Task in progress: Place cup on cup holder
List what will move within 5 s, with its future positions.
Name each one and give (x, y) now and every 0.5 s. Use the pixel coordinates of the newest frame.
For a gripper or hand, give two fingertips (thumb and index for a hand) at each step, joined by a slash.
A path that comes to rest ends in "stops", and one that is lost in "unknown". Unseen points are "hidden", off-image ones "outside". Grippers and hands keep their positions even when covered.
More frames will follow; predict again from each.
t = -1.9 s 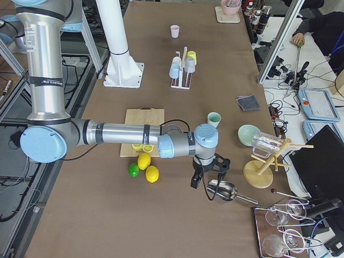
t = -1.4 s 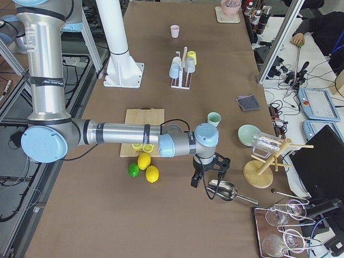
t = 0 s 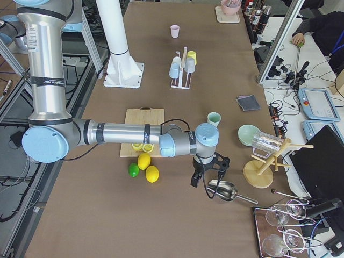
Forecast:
person's hand: (304, 42)/(297, 45) (308, 39)/(303, 43) (312, 36)/(309, 40) (315, 32)/(314, 38) (338, 24)/(338, 32) outside outside outside outside outside outside
robot's left gripper: outside/(190, 1) outside/(190, 1) outside/(190, 2) outside/(190, 2) outside/(190, 1) outside/(190, 1) outside/(194, 3) (198, 5)/(195, 11) (197, 9)/(193, 15) (195, 15)/(190, 21) (187, 26)/(182, 32)
robot's right gripper: (203, 168)/(196, 184) (203, 168)/(196, 184) (203, 168)/(196, 184) (203, 168)/(196, 183) (204, 166)/(197, 182) (204, 165)/(198, 181) (207, 161)/(201, 177) (206, 144)/(203, 159) (205, 127)/(206, 140) (212, 111)/(216, 123) (218, 104)/(224, 115)

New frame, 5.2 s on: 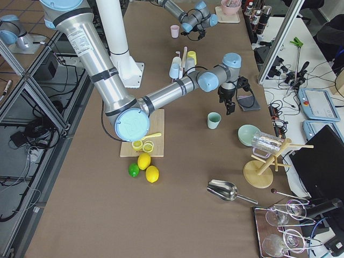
pink cup: (175, 31) (175, 31) (175, 31) (175, 31) (174, 31) (174, 31) (176, 30) (177, 29) (180, 29) (184, 31) (186, 32)
robot's left gripper: (185, 28)/(180, 34) (184, 28)/(178, 32) (181, 28)/(175, 32) (178, 27)/(173, 31) (177, 26)/(172, 30) (175, 27)/(170, 30) (174, 26)/(169, 30) (176, 24)/(172, 27) (180, 27)/(175, 29) (186, 32)/(180, 34) (189, 31)/(182, 32)
robot's right gripper: (221, 103)/(228, 114) (227, 104)/(233, 115) (225, 109)/(232, 120) (219, 111)/(227, 121) (217, 113)/(226, 122) (216, 115)/(225, 124) (214, 115)/(224, 124) (213, 117)/(223, 126) (211, 119)/(221, 127) (210, 119)/(219, 128) (208, 119)/(217, 128)

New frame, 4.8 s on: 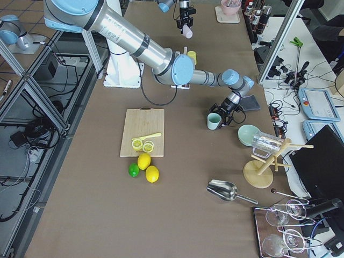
pink cup: (187, 32) (186, 31) (184, 31) (183, 32) (182, 38) (181, 44) (179, 49) (177, 54) stops
mint green cup: (214, 121) (215, 120) (215, 120) (216, 116) (219, 103) (221, 90) (221, 81) (219, 77) hidden hidden hidden
robot's left gripper: (188, 33)/(182, 34) (192, 28)/(185, 29) (188, 31)/(182, 34) (185, 34)/(179, 37) (183, 42)/(177, 45) (183, 46)/(177, 50) (183, 48)/(177, 52) (183, 48)/(175, 53) (183, 48)/(176, 53) (183, 42)/(175, 47) (181, 39)/(174, 42)
robot's right gripper: (208, 119)/(218, 128) (207, 119)/(216, 128) (207, 120)/(217, 128) (212, 118)/(219, 124) (218, 102)/(225, 108) (219, 89)/(226, 95) (220, 82)/(227, 88) (220, 75)/(226, 81) (217, 64)/(224, 69) (217, 56)/(225, 61) (214, 53)/(222, 59)

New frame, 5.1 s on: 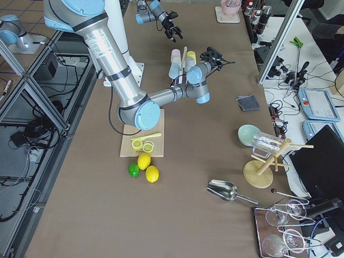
person's hand: (343, 28)/(343, 32) (343, 31)/(343, 36) (342, 33)/(343, 39) (342, 34)/(343, 39) (342, 33)/(343, 39) (342, 32)/(343, 38) (342, 31)/(343, 37) (342, 16)/(343, 21) (342, 9)/(343, 13) stops
robot's left gripper: (182, 39)/(175, 42) (190, 33)/(186, 37) (189, 21)/(190, 25) (189, 9)/(189, 13) outside outside outside outside outside stops
robot's right gripper: (213, 53)/(221, 59) (207, 50)/(215, 56) (198, 49)/(206, 55) (194, 50)/(202, 56) (192, 51)/(201, 56) (191, 52)/(199, 57) (191, 53)/(199, 58) (191, 54)/(199, 59) (190, 55)/(198, 60) (190, 56)/(198, 61) (191, 53)/(202, 60)

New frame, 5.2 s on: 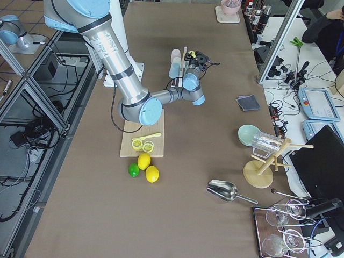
robot's right gripper: (192, 53)/(204, 60) (213, 59)/(223, 68) (231, 71)/(238, 82) (230, 85)/(234, 97) (217, 92)/(223, 101) (207, 116)/(213, 128) (193, 140)/(195, 155) (184, 157)/(185, 176) (181, 164)/(180, 183) stops

